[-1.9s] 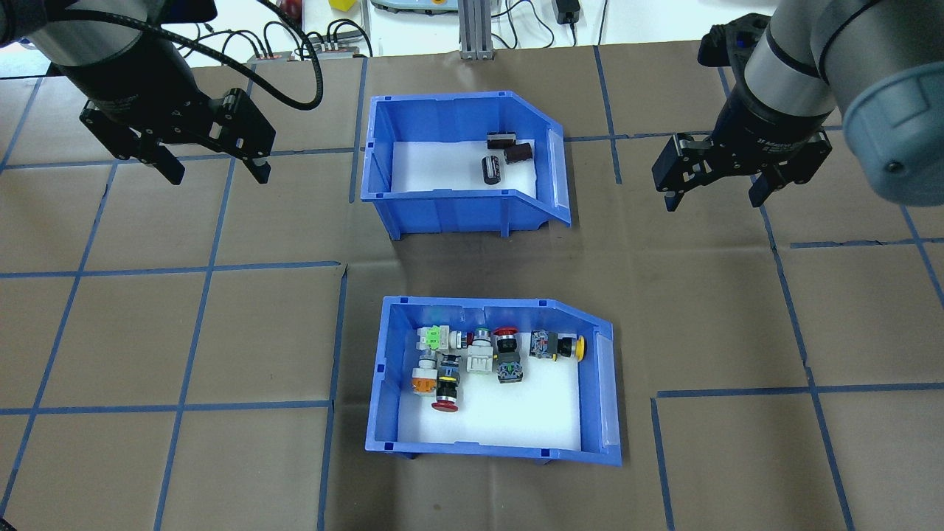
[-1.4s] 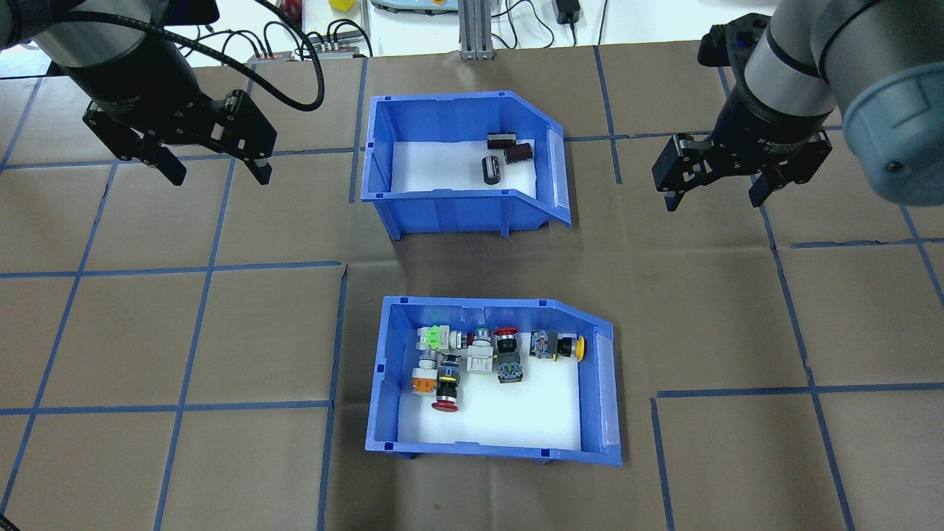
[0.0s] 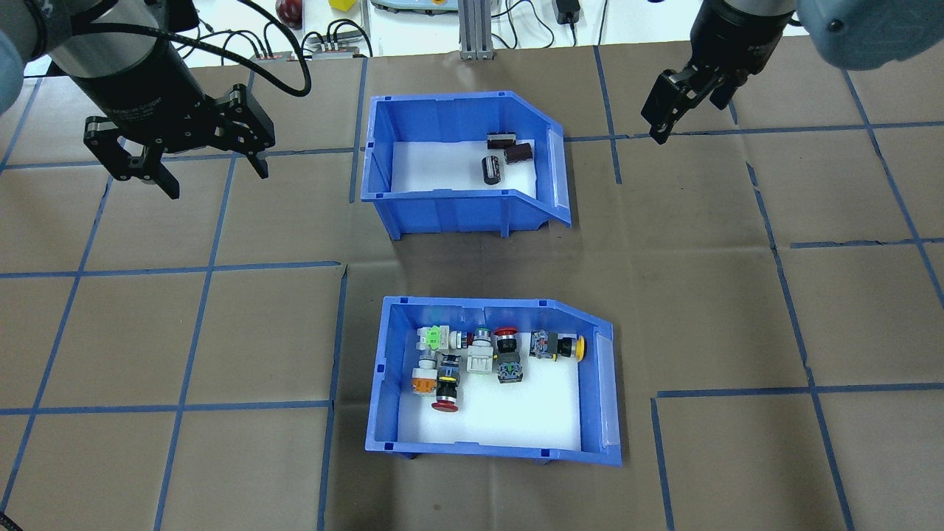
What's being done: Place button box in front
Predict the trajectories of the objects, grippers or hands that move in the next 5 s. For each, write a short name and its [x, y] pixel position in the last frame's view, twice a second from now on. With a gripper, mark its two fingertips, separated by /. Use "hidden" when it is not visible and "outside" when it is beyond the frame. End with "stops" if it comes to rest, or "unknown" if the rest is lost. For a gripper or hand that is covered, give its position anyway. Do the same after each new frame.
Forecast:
blue bin with push buttons: [493, 379] [493, 379] [493, 379] [493, 379] [493, 379] [493, 379] [493, 379] [493, 379] [493, 378] [486, 361] [457, 297]
blue bin with dark capacitors: [465, 164] [465, 164] [465, 164] [465, 164] [465, 164] [465, 164] [465, 163] [465, 153] [495, 110] [575, 80] [667, 71]
robot's left gripper: [181, 191]/[262, 174] [202, 246]/[273, 198] [261, 353]/[304, 280] [352, 449]/[369, 370] [412, 495]/[416, 417] [436, 501]/[439, 424] [447, 483]/[449, 409] [452, 482]/[454, 414] [470, 452]/[470, 452] [458, 429]/[458, 428] [422, 352]/[422, 349]
robot's right gripper: [659, 139]/[716, 108] [634, 138]/[661, 89] [572, 150]/[577, 98] [483, 175]/[479, 123] [432, 213]/[426, 163] [440, 232]/[436, 188] [449, 220]/[448, 210] [454, 196]/[453, 192] [478, 152]/[478, 148] [576, 116]/[576, 112] [678, 105]/[677, 100]

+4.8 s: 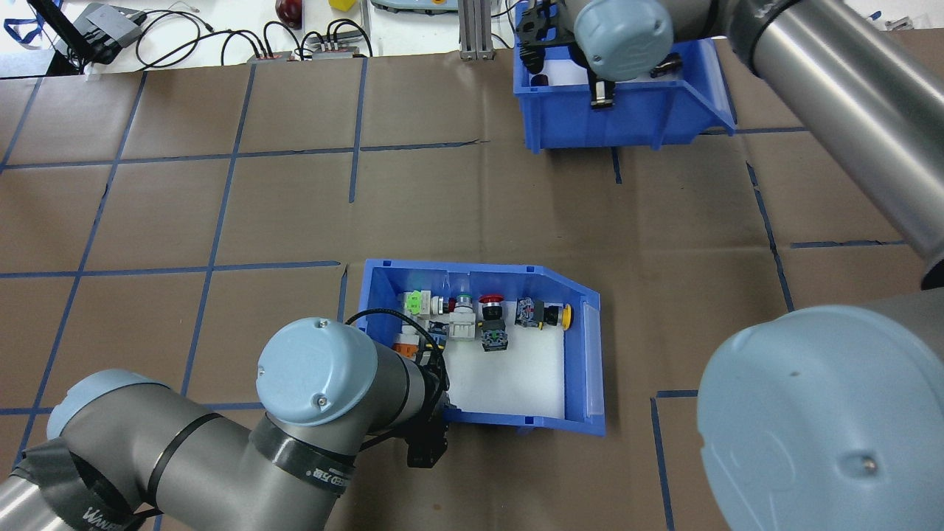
blue bin with push buttons: [478, 345] [438, 244] [442, 180] [469, 141] [478, 156] stops
blue bin with dark capacitors: [621, 69] [713, 78] [750, 113] [759, 155] [758, 181] [754, 215] [740, 258] [708, 282] [655, 301] [596, 314] [557, 325]
robot's left gripper: [441, 396]/[442, 394] [404, 299]/[404, 297] [430, 203]/[431, 198] [456, 187]/[455, 160] [463, 195]/[462, 157] [452, 182]/[454, 140] [387, 194]/[403, 145] [232, 242]/[299, 181] [180, 255]/[275, 230] [199, 212]/[285, 216] [204, 200]/[288, 208]
robot's right gripper: [636, 104]/[635, 100] [723, 114]/[722, 110] [779, 160]/[778, 156] [787, 205]/[785, 200] [783, 226]/[781, 221] [778, 264]/[777, 258] [759, 313]/[758, 307] [702, 352]/[702, 345] [643, 373]/[642, 366] [590, 381]/[590, 374] [549, 390]/[548, 383]

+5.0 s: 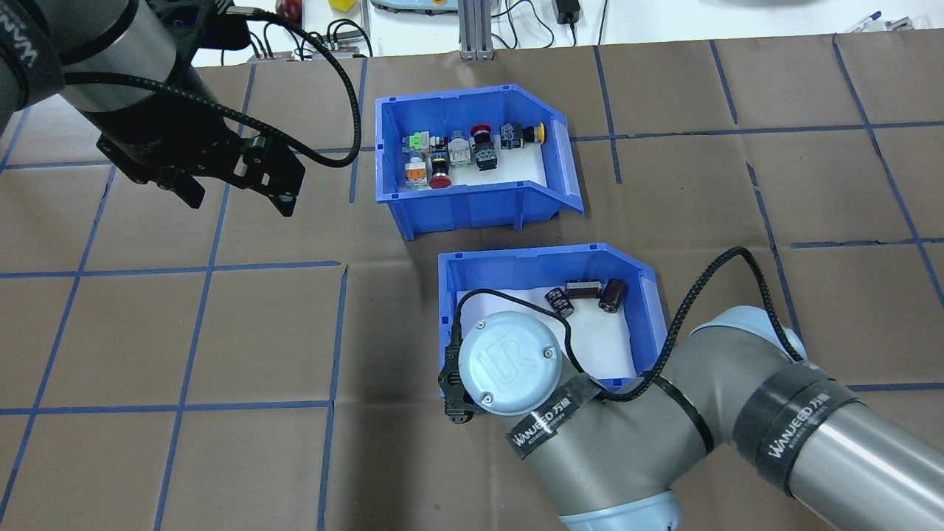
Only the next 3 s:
robot's right gripper: [546, 391]/[546, 384] [530, 422]/[528, 361] [533, 420]/[531, 353] [553, 388]/[554, 317] [618, 299]/[639, 234] [660, 227]/[710, 178] [669, 211]/[743, 195]

